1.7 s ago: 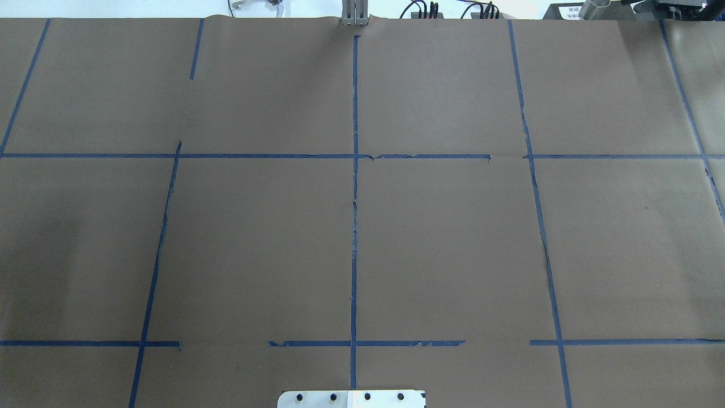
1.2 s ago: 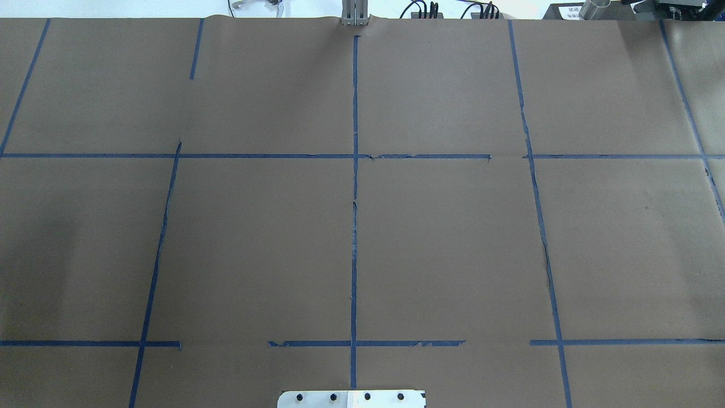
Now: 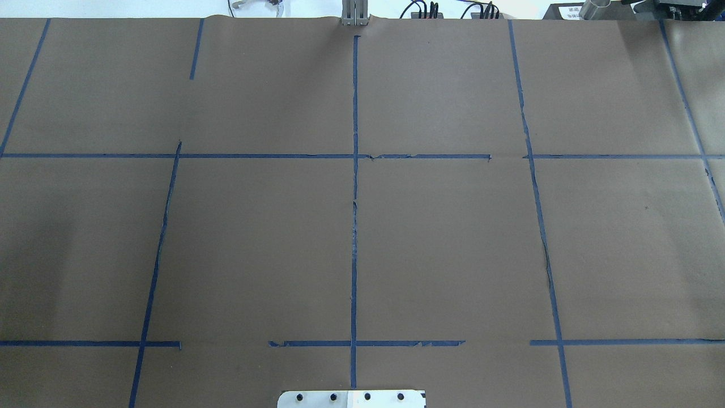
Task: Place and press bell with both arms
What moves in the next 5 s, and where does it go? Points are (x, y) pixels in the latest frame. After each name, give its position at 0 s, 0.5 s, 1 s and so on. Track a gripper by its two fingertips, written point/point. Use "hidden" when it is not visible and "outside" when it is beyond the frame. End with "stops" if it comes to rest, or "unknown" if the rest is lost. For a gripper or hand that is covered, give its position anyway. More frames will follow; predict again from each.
blue desk bell: hidden hidden hidden (0, 243) (68, 192) (188, 185) (288, 178) (340, 177) (349, 178) stops
robot's left gripper: outside outside outside outside/(3, 258) (60, 190)/(91, 195) (184, 190)/(215, 190) (279, 179)/(310, 177) (335, 180)/(364, 177) stops

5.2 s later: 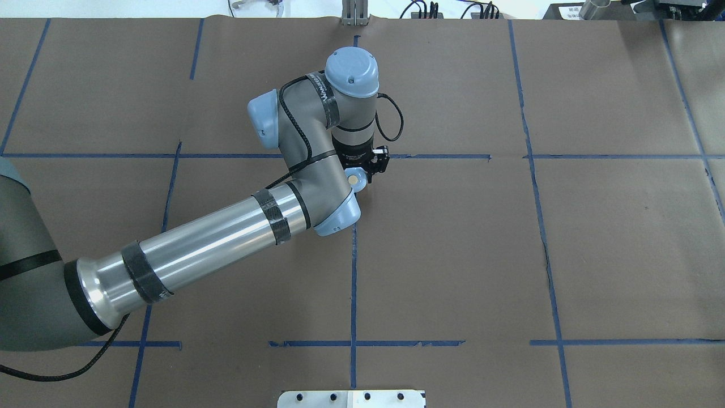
robot's left gripper: (339, 183)/(368, 180) (334, 178)/(374, 175) (322, 148)/(363, 144) (215, 116)/(257, 118) (75, 104)/(118, 110) outside outside outside outside stops
robot's right gripper: outside outside outside outside (647, 146)/(688, 147) (515, 144)/(559, 149) (418, 176)/(465, 175) (361, 177)/(386, 175) (351, 170)/(351, 170) stops

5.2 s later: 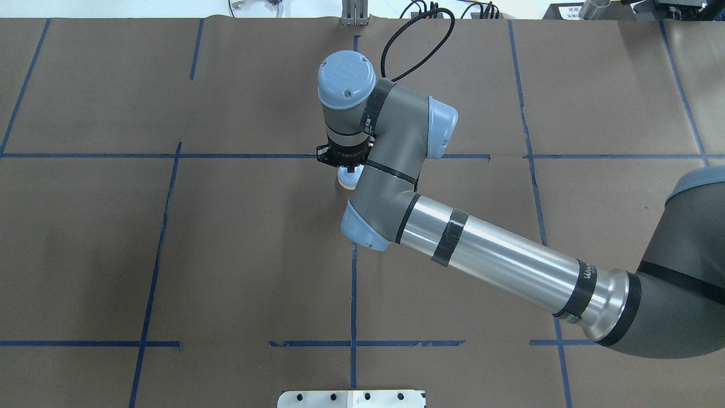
robot's left gripper: outside outside outside outside outside outside outside outside outside outside/(40, 138) outside
robot's right gripper: (349, 168)/(349, 168) (352, 170)/(352, 170) (342, 162)/(342, 162) (338, 144)/(353, 143) (384, 108)/(423, 106) (489, 89)/(526, 80) (545, 94)/(580, 82) (639, 104)/(671, 91) outside outside outside

